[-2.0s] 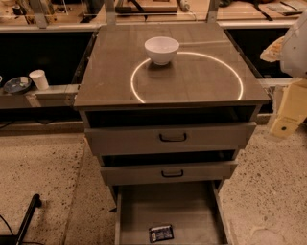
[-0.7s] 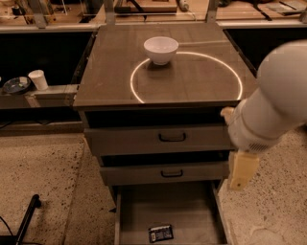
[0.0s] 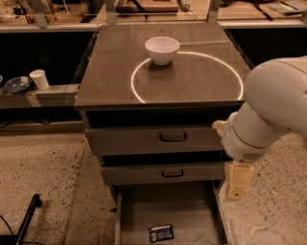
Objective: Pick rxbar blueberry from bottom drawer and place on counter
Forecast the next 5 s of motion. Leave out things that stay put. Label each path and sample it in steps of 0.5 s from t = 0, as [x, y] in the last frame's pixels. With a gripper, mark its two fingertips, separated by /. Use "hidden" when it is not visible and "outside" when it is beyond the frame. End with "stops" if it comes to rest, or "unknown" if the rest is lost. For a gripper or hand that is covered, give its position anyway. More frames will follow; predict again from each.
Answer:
robot gripper: [213, 125]/[233, 199] [203, 150]/[223, 218] [198, 160]/[221, 223] [197, 161]/[221, 224] [193, 166]/[218, 226] [187, 175]/[210, 229] [180, 185]/[201, 235] [178, 183]/[200, 232] [176, 185]/[198, 232] [173, 189]/[192, 234] [169, 193]/[187, 237]

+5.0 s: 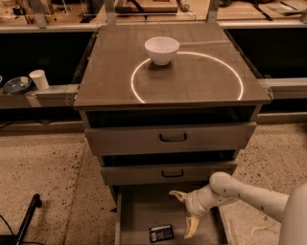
dark blue rxbar blueberry: [161, 234] [161, 234] [161, 234] [161, 234] [161, 234] [161, 234] [160, 234] [166, 227] [181, 228] [186, 223] [188, 216]
robot gripper: [169, 193]/[187, 237] [166, 199]/[181, 239] [164, 205]/[175, 240] [161, 212]/[170, 242] [160, 218]/[169, 243] [158, 223]/[166, 243] [158, 225]/[163, 240] [164, 219]/[169, 235] [179, 219]/[188, 236] [183, 213]/[192, 232] [185, 206]/[191, 224]

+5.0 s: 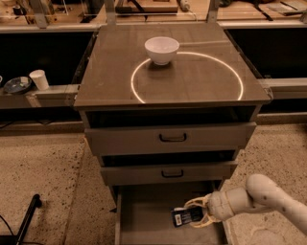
dark blue rxbar blueberry: [188, 216] [198, 206] [214, 177] [213, 168] [204, 157] [189, 127] [183, 102] [191, 86] [192, 75] [192, 74] [194, 72]
robot gripper: [185, 206]/[191, 224] [195, 195]/[202, 217] [210, 165]/[218, 189] [208, 156]/[216, 180] [200, 145]/[208, 168] [187, 115]/[193, 135] [181, 90]/[186, 109] [191, 75]/[191, 91] [195, 66]/[191, 79] [195, 65]/[190, 77] [197, 63]/[191, 74]

